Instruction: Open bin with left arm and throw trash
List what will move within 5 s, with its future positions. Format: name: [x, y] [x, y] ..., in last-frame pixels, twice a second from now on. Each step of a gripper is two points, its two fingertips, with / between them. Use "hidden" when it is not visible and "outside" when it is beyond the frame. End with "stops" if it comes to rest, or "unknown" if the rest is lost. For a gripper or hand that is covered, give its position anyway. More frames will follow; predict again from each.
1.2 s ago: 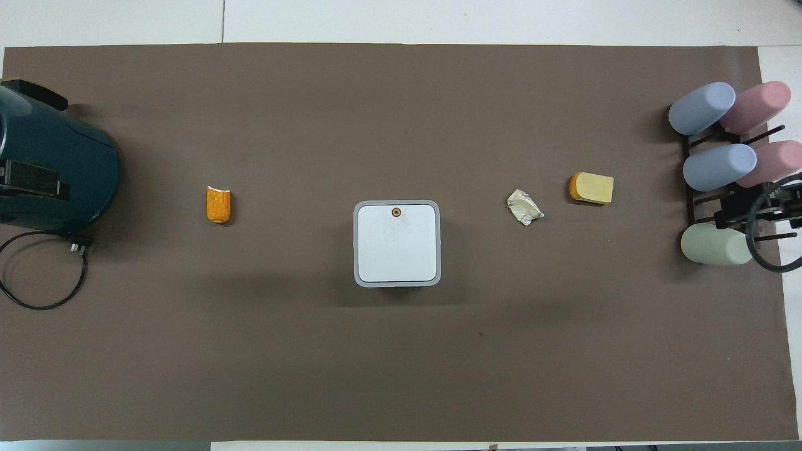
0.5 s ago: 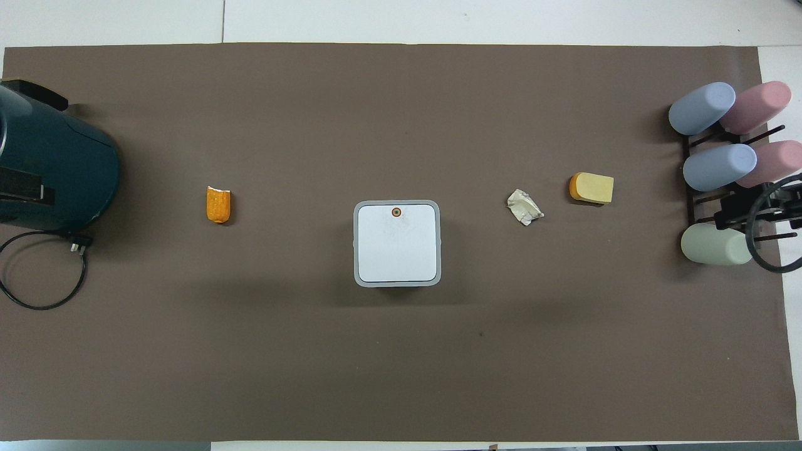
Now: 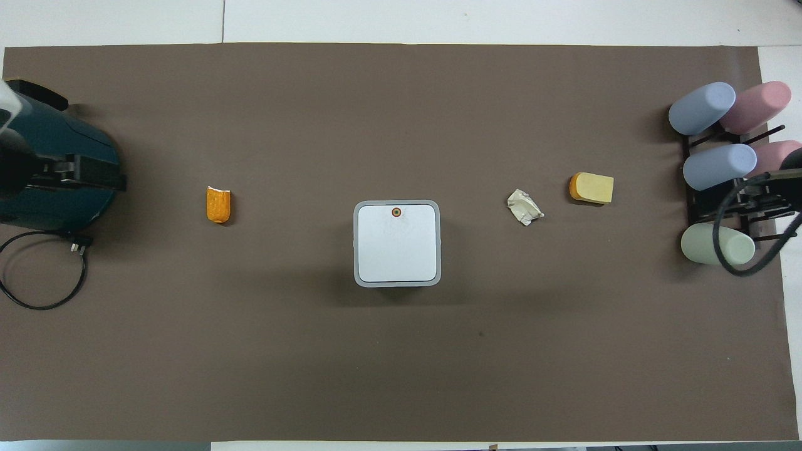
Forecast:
white bin lid: [397, 243] [397, 243] [397, 243] [397, 243] [397, 243] [397, 247] [397, 268] stops
crumpled paper: [524, 207] [524, 207] [524, 207] [524, 207] [522, 206] [527, 195] [527, 188] [450, 201] [403, 235] [394, 251] [396, 252]
robot's left gripper: [121, 179]/[53, 180] [268, 192]/[259, 190] [358, 193]/[358, 193] [391, 209]/[391, 209] [394, 210]/[393, 210] [374, 237]/[373, 236] [301, 265]/[300, 264] [228, 221]/[198, 223] [224, 206]/[178, 207] [229, 203]/[194, 201] [224, 194]/[205, 192]
robot's right gripper: [764, 209]/[696, 213] [667, 195]/[613, 200] [581, 188]/[536, 198] [551, 197]/[514, 211] [538, 209]/[518, 217] [533, 204]/[532, 204] [544, 200]/[544, 200] [427, 214]/[426, 214] [387, 242]/[381, 240] [433, 221]/[398, 210] [565, 169]/[527, 173]

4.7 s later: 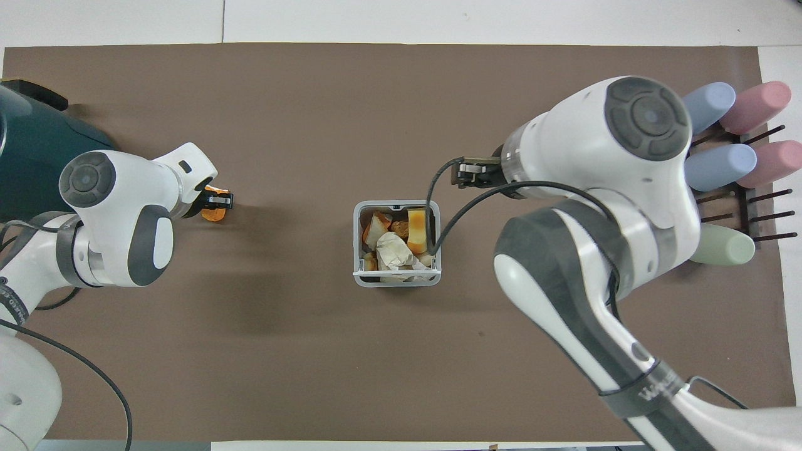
orange bread piece: [215, 204] [228, 188] hidden hidden [371, 247] stops
yellow bread piece: hidden [591, 188] [591, 188] [591, 188] [588, 185] [592, 182] [550, 178] [408, 212] [386, 221] stops
robot's left gripper: [223, 201]/[204, 200] [244, 184]/[224, 182] [351, 205]/[330, 204] [400, 231]/[375, 230] [397, 227]/[345, 227] [259, 189]/[203, 196] [140, 185]/[82, 188] [69, 184]/[2, 187] [57, 198]/outside [43, 212]/outside [32, 214]/outside
robot's right gripper: [498, 187]/[460, 183] [583, 175]/[549, 190] [596, 183]/[564, 199] [592, 190]/[560, 195] [580, 188]/[574, 189] [586, 185]/[584, 185] [514, 177]/[512, 177] [399, 208]/[397, 208] [380, 229]/[364, 222] [457, 202]/[405, 188] [634, 183]/[574, 185]

